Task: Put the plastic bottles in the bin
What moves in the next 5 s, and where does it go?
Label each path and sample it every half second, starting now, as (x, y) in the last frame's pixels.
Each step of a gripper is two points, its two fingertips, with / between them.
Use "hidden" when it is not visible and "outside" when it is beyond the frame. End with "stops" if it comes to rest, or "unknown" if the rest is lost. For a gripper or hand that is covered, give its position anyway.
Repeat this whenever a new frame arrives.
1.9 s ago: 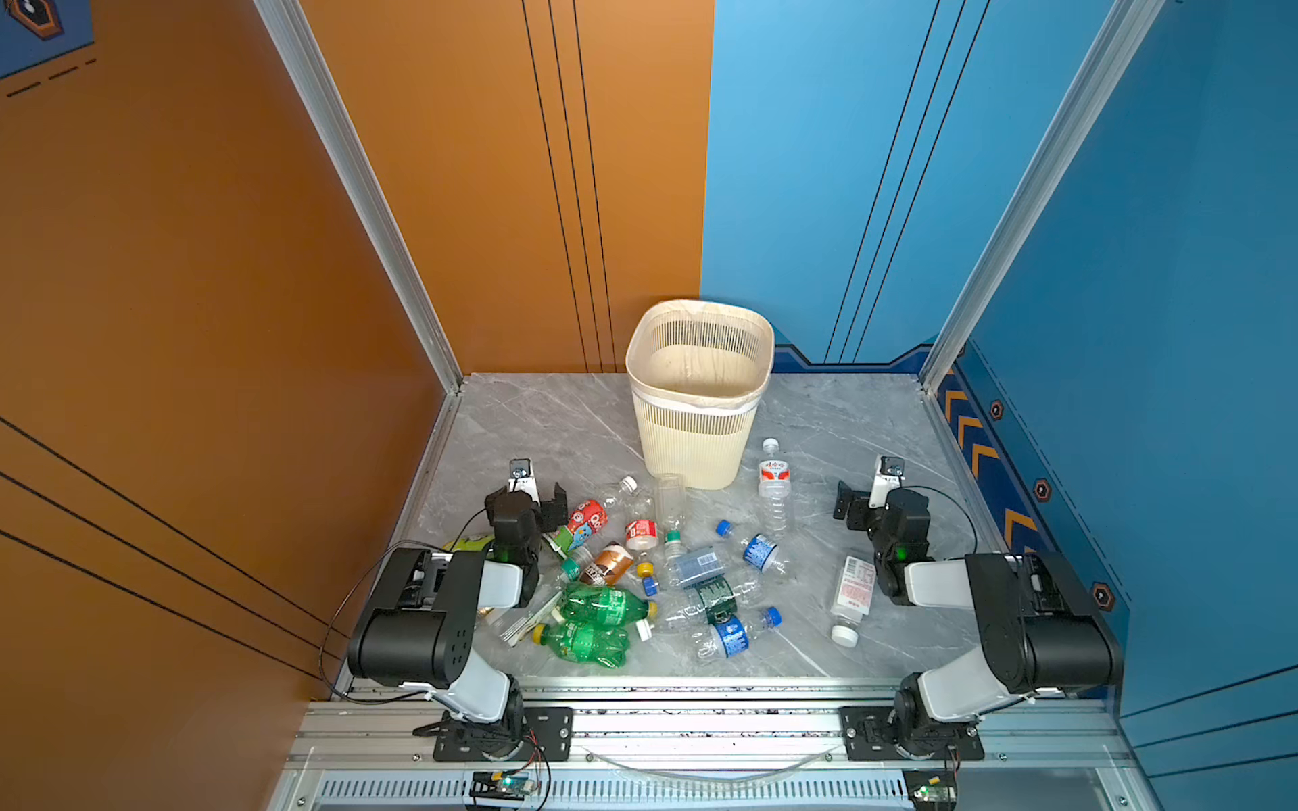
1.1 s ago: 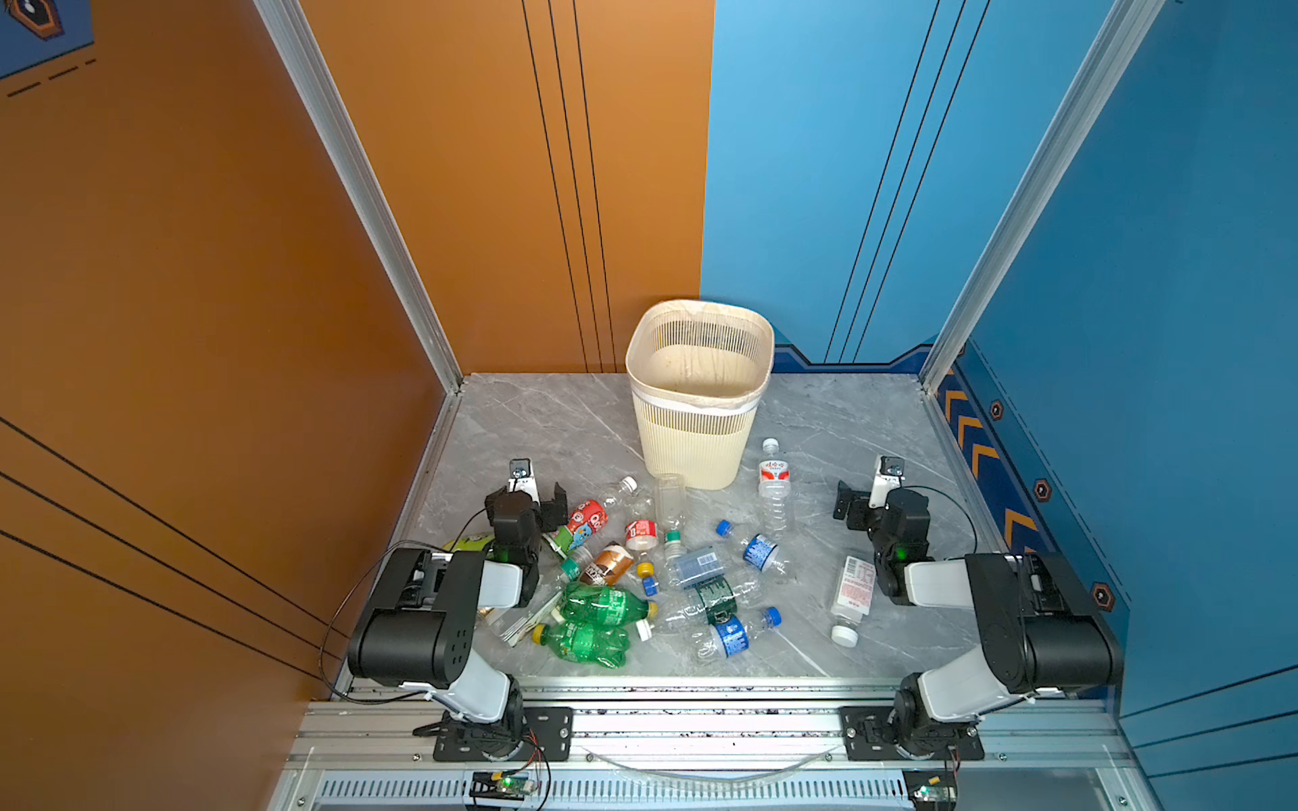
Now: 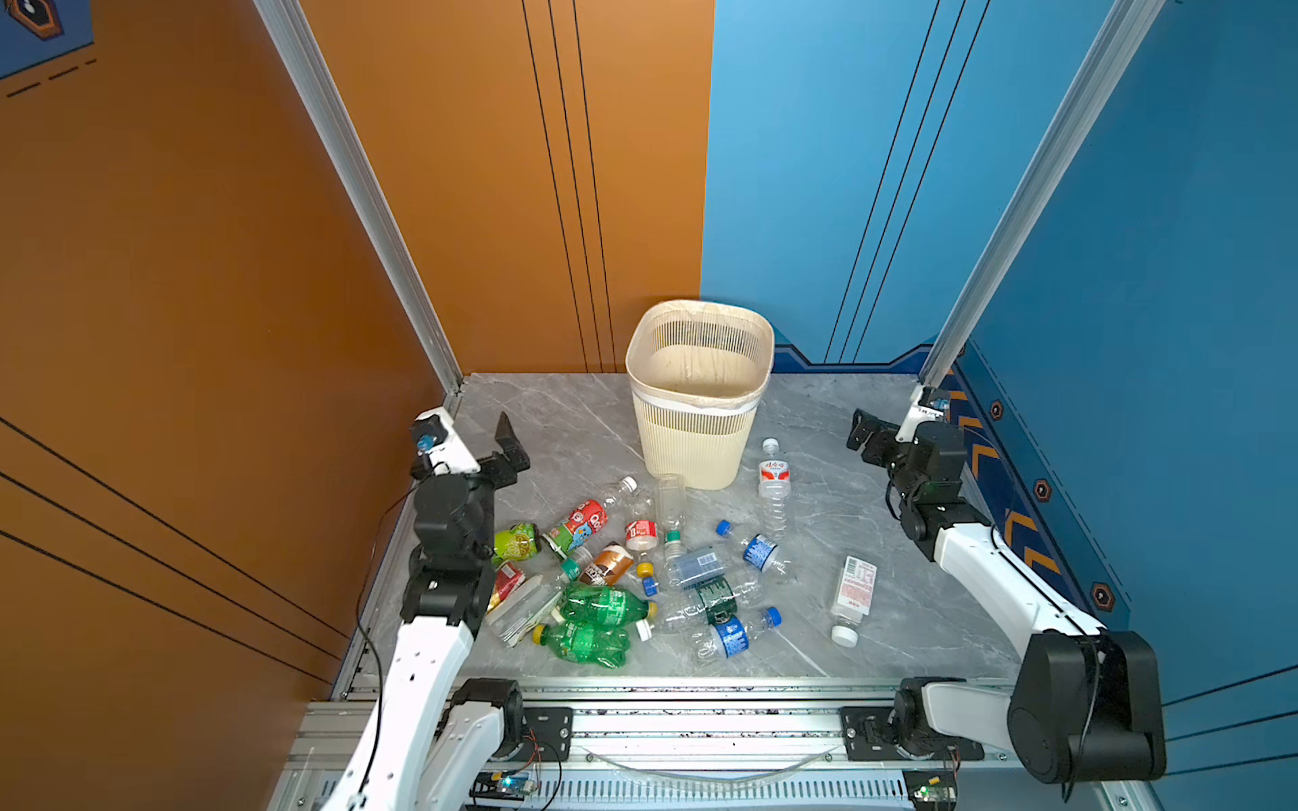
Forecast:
clear water bottle with red-white label: (773, 483) (773, 483) (773, 483) (774, 480) (782, 440) (794, 383) (806, 326) (754, 310) (720, 311) hidden hidden
robot's left gripper: (447, 436)/(506, 417) (458, 489)/(514, 471) (459, 492)/(516, 474) (459, 492)/(515, 474) (460, 493)/(516, 475) (463, 494)/(518, 476) (466, 494)/(521, 476) (472, 494)/(526, 477) (476, 494)/(529, 478) stops
robot's right gripper: (857, 413)/(906, 428) (789, 463)/(837, 473) (759, 483)/(806, 489) (758, 488)/(793, 493) (770, 477)/(795, 481) (815, 455)/(842, 463) (800, 336)/(830, 338) (734, 297)/(761, 292) (708, 321)/(734, 311) (696, 330)/(745, 313) (796, 448)/(851, 449)

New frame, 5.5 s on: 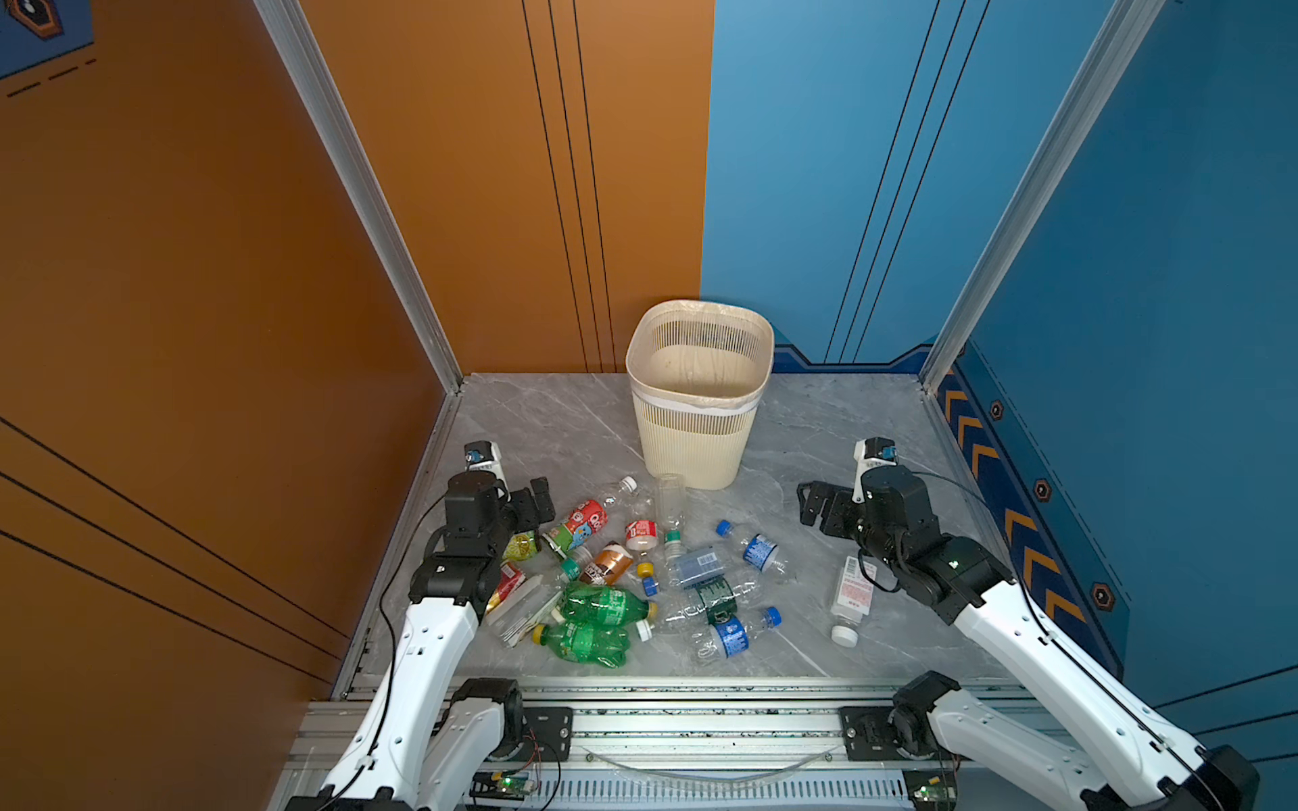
bottle with red and green label: (588, 519) (588, 519) (588, 519) (582, 513) (576, 509) (574, 504) (575, 502) (574, 487) (577, 440) (611, 322) (671, 296)
robot's left gripper: (493, 494)/(546, 482) (554, 487)/(598, 496) (569, 494)/(610, 507) (575, 491)/(611, 503) (568, 485)/(601, 490) (570, 485)/(594, 485) (556, 485)/(598, 479) (564, 503)/(594, 498) (559, 446)/(586, 440) (603, 320)/(634, 317) (667, 295)/(696, 295)
robot's right gripper: (800, 488)/(852, 499) (802, 490)/(854, 501) (822, 490)/(873, 504) (835, 486)/(886, 504) (842, 486)/(892, 505) (852, 487)/(902, 509) (858, 486)/(908, 509) (859, 487)/(908, 511) (861, 486)/(910, 511) (859, 486)/(907, 511) (853, 484)/(900, 507)

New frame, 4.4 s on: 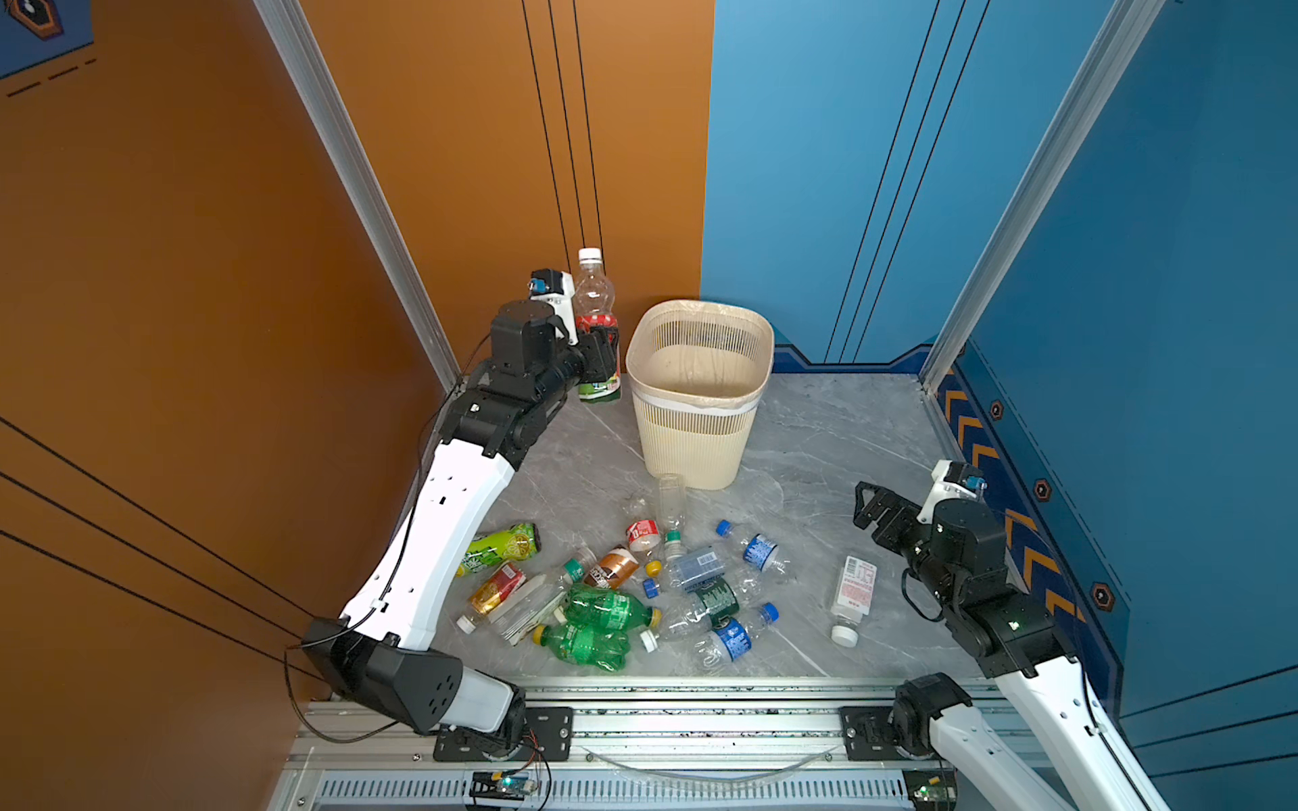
bottle with red and green label: (596, 328) (671, 296) hidden hidden hidden hidden hidden hidden hidden hidden hidden
square bottle with wide white cap: (852, 598) (852, 598) (852, 598) (852, 598) (852, 598) (852, 598) (852, 598) (852, 585) (856, 513) (801, 377) (748, 309)
robot's left gripper: (585, 336)/(616, 332) (661, 297)/(690, 297) (659, 305)/(693, 304) (619, 324)/(671, 324) (540, 495)/(593, 488) (516, 518)/(567, 502) (519, 534)/(567, 514) (523, 538)/(569, 515) (521, 545)/(566, 520) (519, 553)/(563, 527) (520, 556)/(564, 529)
robot's right gripper: (859, 486)/(908, 511) (854, 484)/(901, 508) (851, 483)/(898, 507) (849, 488)/(896, 513) (843, 533)/(892, 561) (837, 568)/(888, 596) (828, 582)/(878, 608) (828, 584)/(862, 601) (837, 508)/(871, 522) (780, 338)/(814, 345) (727, 304)/(761, 307)

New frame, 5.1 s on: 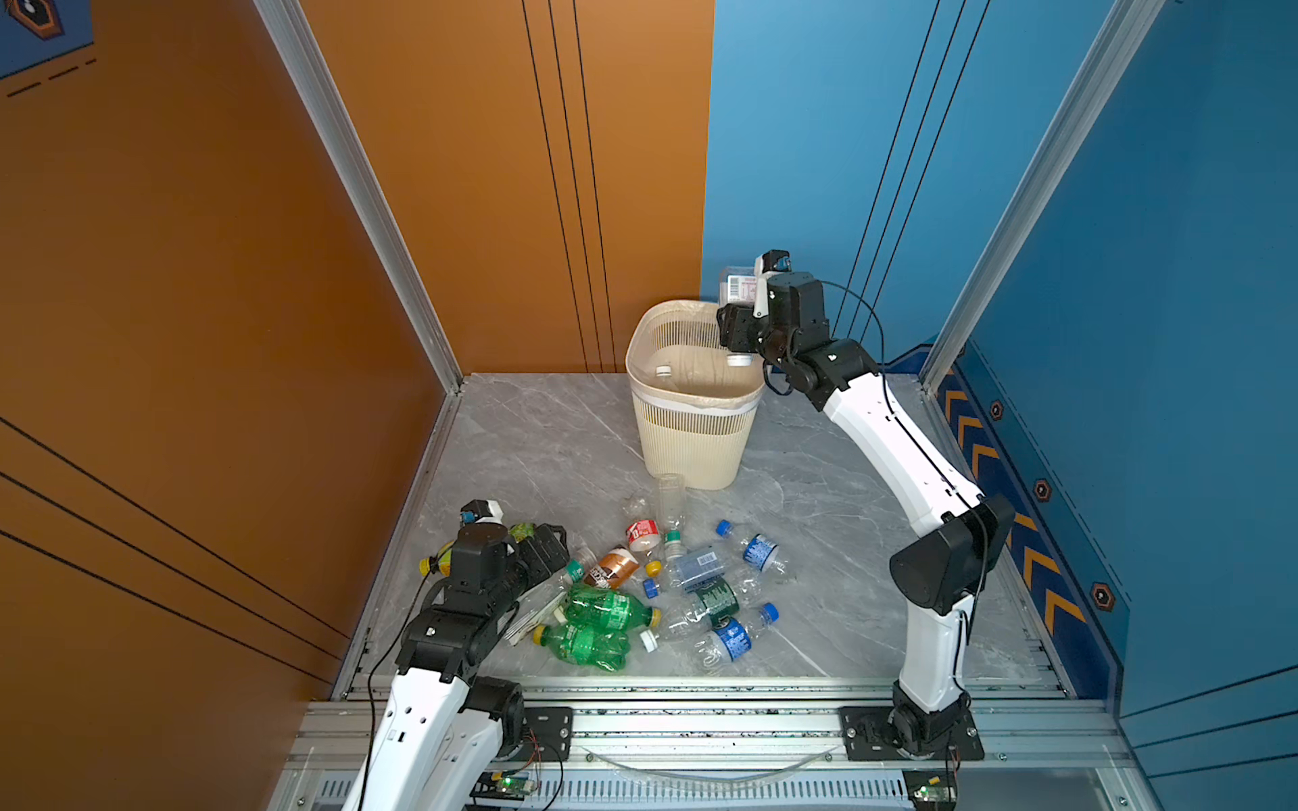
clear bottle with red label and yellow cap: (643, 529) (643, 529) (643, 529) (643, 529) (643, 529) (645, 529) (638, 513) (631, 495) (620, 446) (683, 358) (719, 335)
robot's left gripper: (520, 558)/(563, 531) (521, 561)/(564, 534) (529, 554)/(570, 528) (595, 515)/(639, 503) (614, 522)/(656, 513) (626, 519)/(657, 511) (634, 518)/(660, 509) (613, 481)/(637, 469) (591, 442)/(618, 432) (667, 330)/(694, 325) (713, 310)/(738, 306)
robot's right gripper: (721, 312)/(755, 314) (750, 330)/(804, 335) (792, 494)/(842, 505) (796, 490)/(847, 501) (806, 483)/(857, 497) (814, 481)/(864, 496) stops

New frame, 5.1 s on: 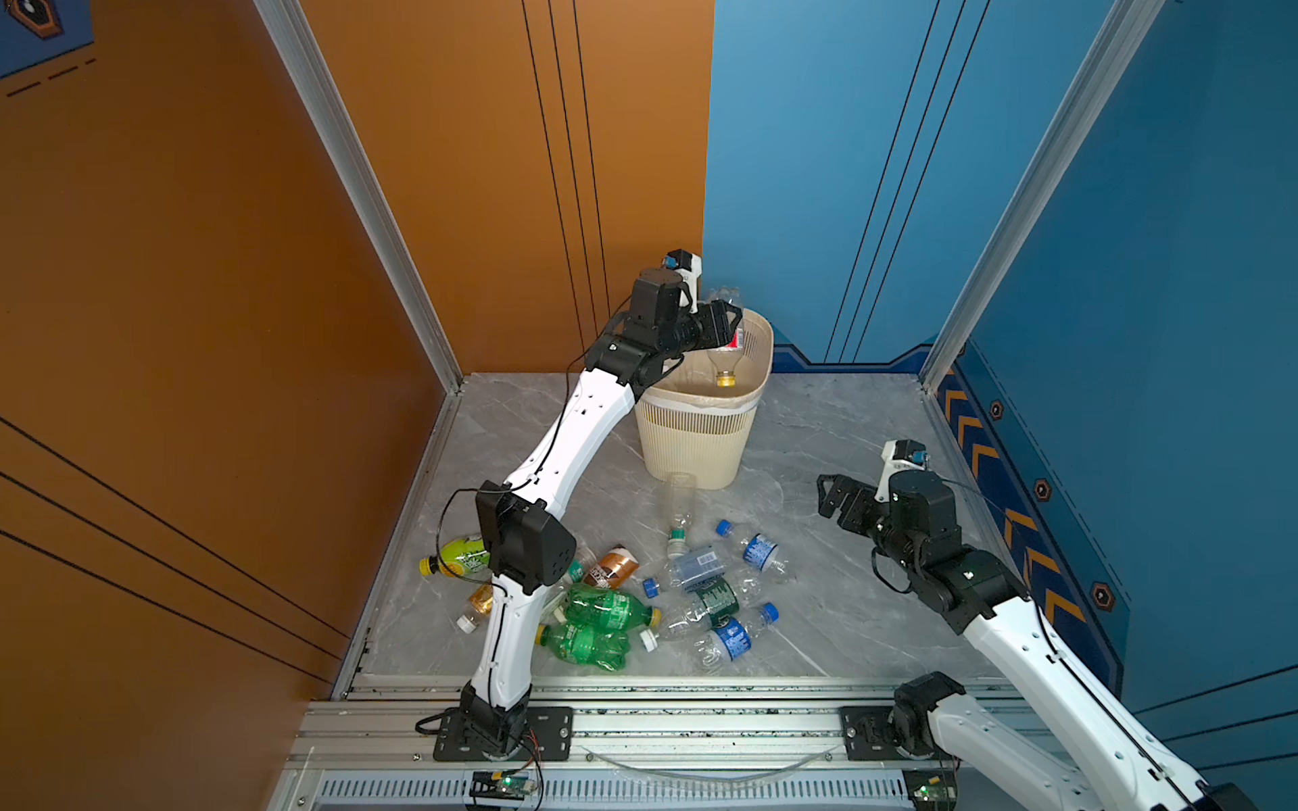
small bottle with blue label and blue cap: (756, 549) (756, 549) (756, 549) (757, 549) (760, 546) (759, 538) (759, 530) (760, 524) (785, 487) (792, 398) (717, 333)
robot's left gripper: (714, 316)/(742, 312) (700, 324)/(747, 321) (590, 461)/(640, 457) (563, 500)/(612, 489) (558, 506)/(606, 493) (557, 506)/(604, 492) (556, 508)/(603, 493) (556, 509)/(602, 493) (552, 517)/(598, 499) (546, 529)/(591, 510) (543, 533)/(587, 513)
robot's right gripper: (820, 479)/(869, 497) (819, 482)/(868, 498) (781, 519)/(831, 523) (755, 548)/(804, 542) (758, 558)/(807, 550) (754, 545)/(803, 535) (744, 541)/(790, 520) (755, 540)/(790, 525) (772, 503)/(800, 497) (779, 405)/(809, 406) (698, 333)/(727, 335)

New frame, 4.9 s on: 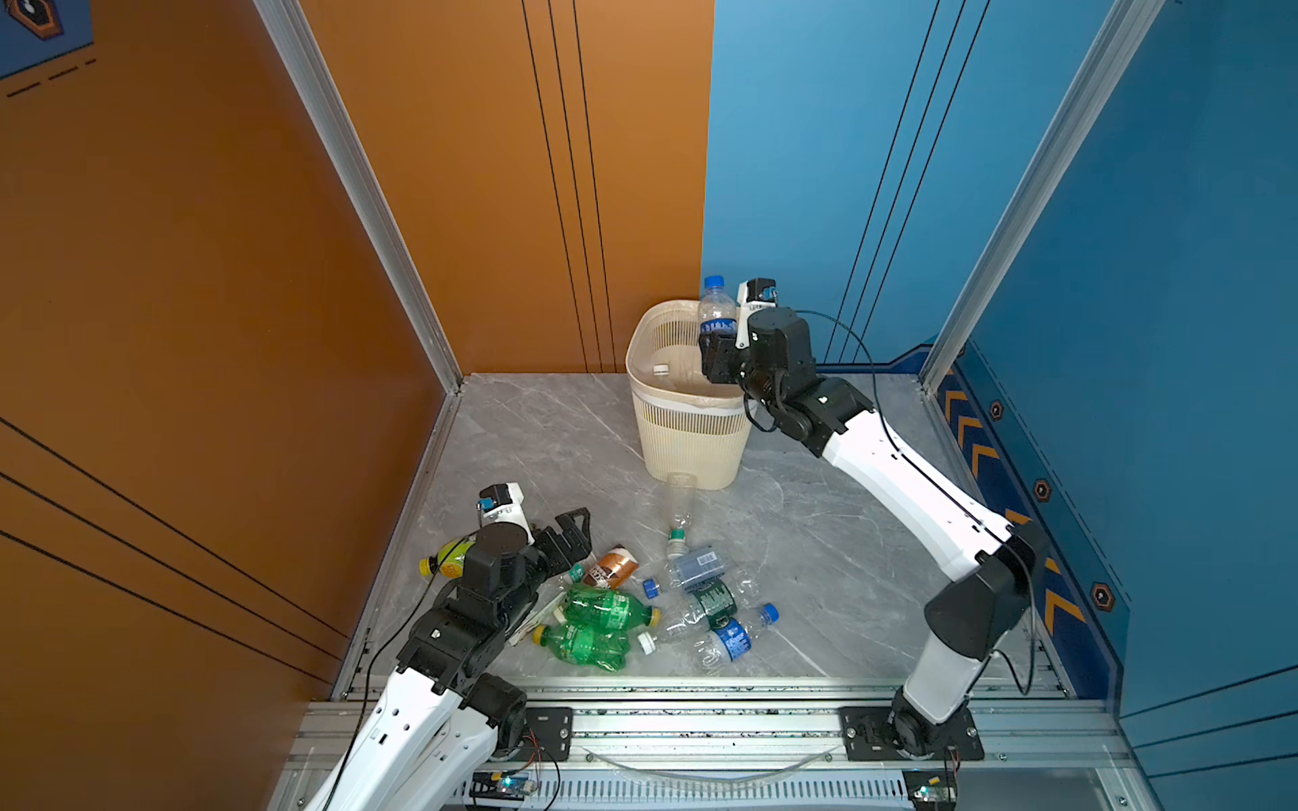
small bottle with blue label and blue cap: (718, 326) (710, 377) stops
clear bottle with green neck band: (679, 511) (679, 511) (679, 511) (679, 511) (679, 511) (679, 511) (679, 511) (670, 507) (624, 492) (587, 425) (643, 324)
robot's left gripper: (543, 532)/(587, 512) (541, 536)/(585, 515) (551, 536)/(595, 515) (576, 535)/(622, 517) (646, 509)/(695, 506) (661, 514)/(705, 514) (663, 518)/(695, 518) (657, 512)/(684, 510) (610, 499)/(636, 492) (569, 423)/(599, 416) (630, 329)/(661, 330)
robot's right gripper: (704, 336)/(733, 338) (690, 327)/(737, 332) (767, 407)/(822, 411) (797, 480)/(851, 489) (810, 477)/(864, 489) (820, 482)/(874, 496) stops

